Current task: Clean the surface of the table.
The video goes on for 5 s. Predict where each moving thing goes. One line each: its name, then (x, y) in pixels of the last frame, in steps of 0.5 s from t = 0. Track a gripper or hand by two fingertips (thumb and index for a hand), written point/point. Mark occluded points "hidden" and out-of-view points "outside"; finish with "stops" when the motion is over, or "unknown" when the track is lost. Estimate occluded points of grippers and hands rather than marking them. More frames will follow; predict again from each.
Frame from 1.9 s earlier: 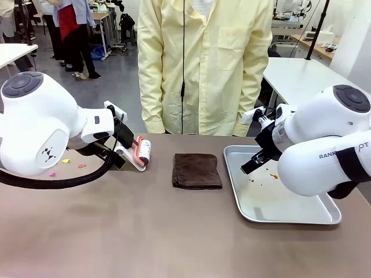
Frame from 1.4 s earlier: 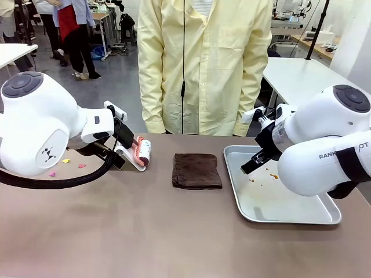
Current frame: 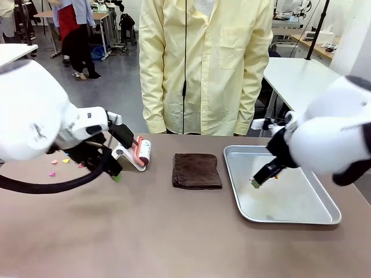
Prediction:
robot's left gripper: (119, 181)/(97, 173) (77, 139)/(68, 155) outside/(4, 134) outside outside (45, 84)/(40, 110) (102, 101)/(84, 115) (112, 119)/(89, 128) (114, 120)/(91, 130) (120, 118)/(98, 131) (125, 121)/(103, 135)
robot's right gripper: (274, 175)/(255, 185) (316, 175)/(304, 159) (367, 155)/outside outside outside (325, 130)/(321, 106) (245, 144)/(228, 128) (222, 176)/(200, 166) (223, 176)/(201, 166) (225, 168)/(202, 159) (217, 168)/(194, 161)

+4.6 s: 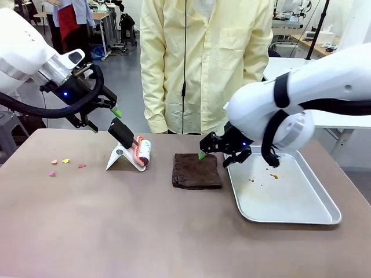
pink lint roller with black handle: (132, 143) (132, 143) (132, 143) (132, 143) (132, 143) (133, 144) (133, 144) (129, 131) (124, 118) (104, 118) (58, 135)
brown cloth: (197, 171) (197, 171) (197, 171) (197, 171) (197, 171) (197, 171) (196, 172) (200, 158) (205, 143) (226, 137) (273, 141)
robot's left gripper: (121, 118)/(100, 131) (126, 122)/(105, 135) (129, 124)/(109, 137) (130, 123)/(109, 137) (123, 133)/(121, 134) (123, 132)/(121, 133) (125, 131)/(120, 134) (128, 125)/(123, 128) (125, 111)/(122, 116) (79, 99)/(79, 106) (35, 132)/(37, 139)
robot's right gripper: (222, 166)/(199, 158) (217, 168)/(194, 162) (216, 170)/(192, 166) (218, 171)/(195, 166) (210, 172)/(202, 171) (204, 171)/(204, 171) (204, 171)/(201, 171) (205, 169)/(203, 169) (200, 145)/(199, 143) (238, 133)/(238, 131) (304, 134)/(305, 131)

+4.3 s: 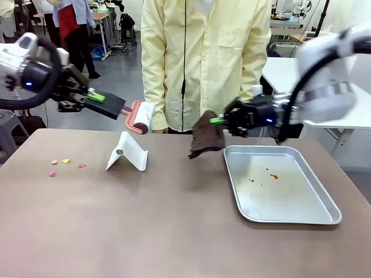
pink lint roller with black handle: (122, 111) (76, 128) (31, 145) (10, 156) (4, 162) (2, 164) stops
brown cloth: (208, 135) (254, 140) (301, 144) (319, 147) (318, 148) (318, 149) (318, 149) (318, 149) (303, 150) (284, 152) (303, 158)
hand on the right: outside outside (231, 138)/(234, 145) (231, 138)/(234, 145) (231, 139)/(235, 146) (234, 133)/(240, 141) (238, 122)/(248, 133) (242, 111)/(256, 124) (243, 109)/(258, 124) (243, 111)/(259, 126) (242, 112)/(258, 127)
robot's left gripper: (102, 101)/(101, 107) (51, 115)/(53, 122) (2, 147)/(5, 154) outside outside stops
robot's right gripper: (213, 126)/(213, 124) (277, 142)/(278, 139) (324, 133)/(326, 130) (322, 139)/(323, 137) (323, 138)/(324, 136) (323, 138)/(324, 136) (323, 138)/(324, 136) (323, 138)/(324, 136) (308, 140)/(309, 137) (283, 143)/(282, 142) (301, 150)/(299, 150)

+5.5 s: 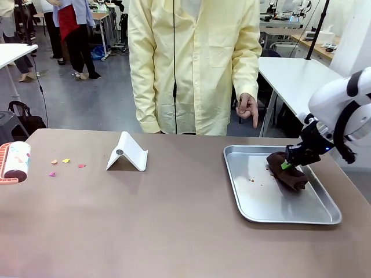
brown cloth: (287, 171) (273, 174) (255, 177) (249, 179) (255, 176) (276, 176) (287, 175) (269, 164) (284, 147) (331, 146) (349, 151)
hand on the right: (241, 114)/(255, 128) (232, 118)/(242, 129) (229, 131)/(235, 138) (227, 140)/(231, 147) (229, 140)/(233, 147) (232, 140)/(236, 147) (235, 142)/(239, 149) outside outside outside outside
robot's right gripper: (285, 169)/(283, 168) (268, 169)/(267, 169) (243, 173)/(242, 172) (240, 174)/(238, 174) (251, 177)/(249, 177) (276, 175)/(274, 175) (285, 172)/(283, 170) (260, 152)/(259, 150) (281, 133)/(282, 130) (340, 137)/(341, 135) (354, 142)/(356, 140)

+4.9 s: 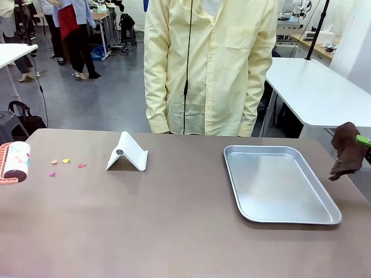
pink lint roller with black handle: (2, 164) (2, 164) (2, 164) (3, 163) (7, 160) (20, 158) (18, 159) (22, 160) (27, 159) (35, 158) (46, 156)
magenta paper scrap: (52, 174) (52, 174) (52, 174) (52, 174) (52, 174) (52, 174) (52, 174) (53, 174) (53, 174) (59, 171) (69, 165)
robot's left gripper: outside outside outside outside outside outside outside outside (3, 159)/(0, 165) (19, 156)/(16, 161) (31, 152)/(28, 157)

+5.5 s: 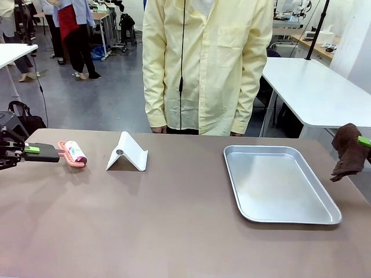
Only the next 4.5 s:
pink lint roller with black handle: (56, 153) (28, 154) (7, 167) (5, 179) (14, 163) (24, 148) (34, 150) (42, 161) (50, 164) (54, 162)
magenta paper scrap: (79, 159) (52, 163) (35, 166) hidden hidden (52, 147) (57, 156) (67, 166) (78, 167) (85, 166)
robot's left gripper: (39, 153)/(37, 158) (2, 136)/(3, 142) outside outside outside outside (11, 149)/(9, 155) (21, 161)/(19, 167) (29, 163)/(27, 169) (40, 160)/(37, 166)

